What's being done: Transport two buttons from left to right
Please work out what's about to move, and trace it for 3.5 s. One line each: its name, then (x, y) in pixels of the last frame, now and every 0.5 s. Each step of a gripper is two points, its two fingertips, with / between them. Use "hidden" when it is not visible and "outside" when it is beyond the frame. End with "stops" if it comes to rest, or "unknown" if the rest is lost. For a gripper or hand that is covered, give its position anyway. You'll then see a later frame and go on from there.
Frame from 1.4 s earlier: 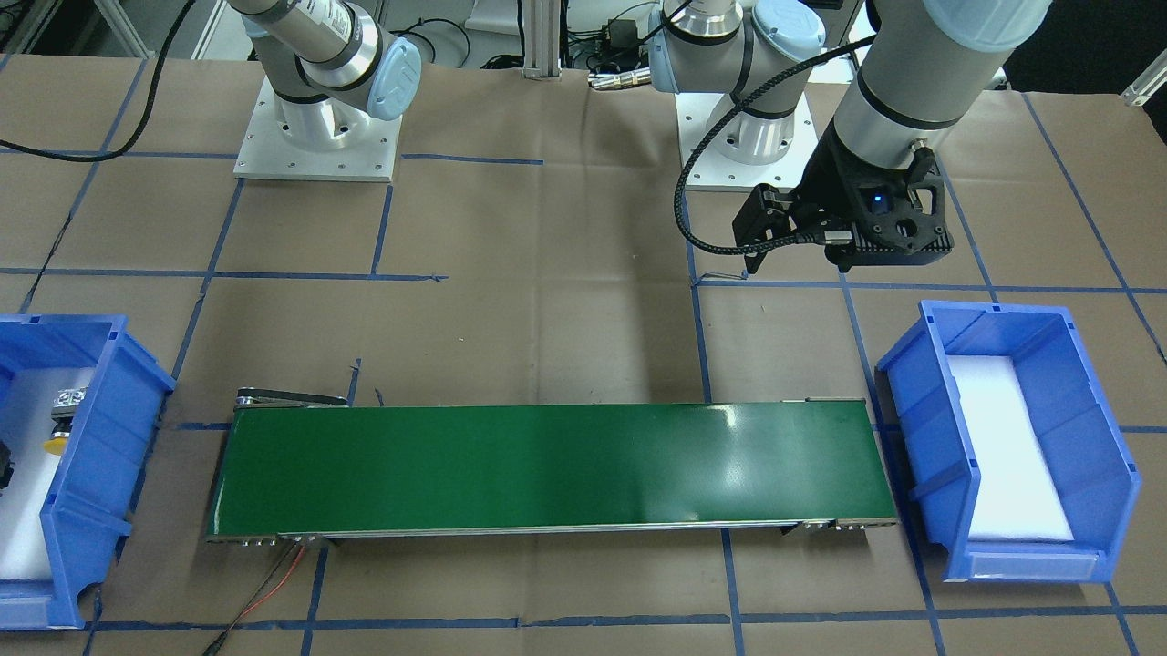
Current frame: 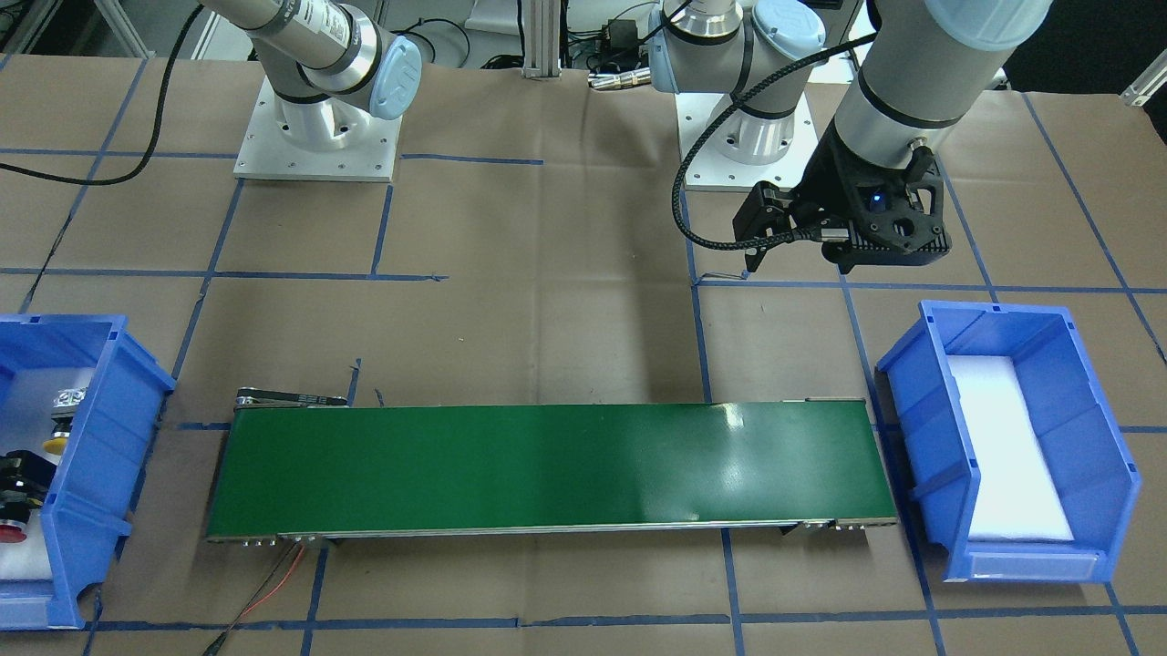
robot's right gripper: (47, 495)/outside (13, 489)/outside outside (77, 331)/outside (300, 268)/(204, 269) (364, 245)/(269, 247) stops

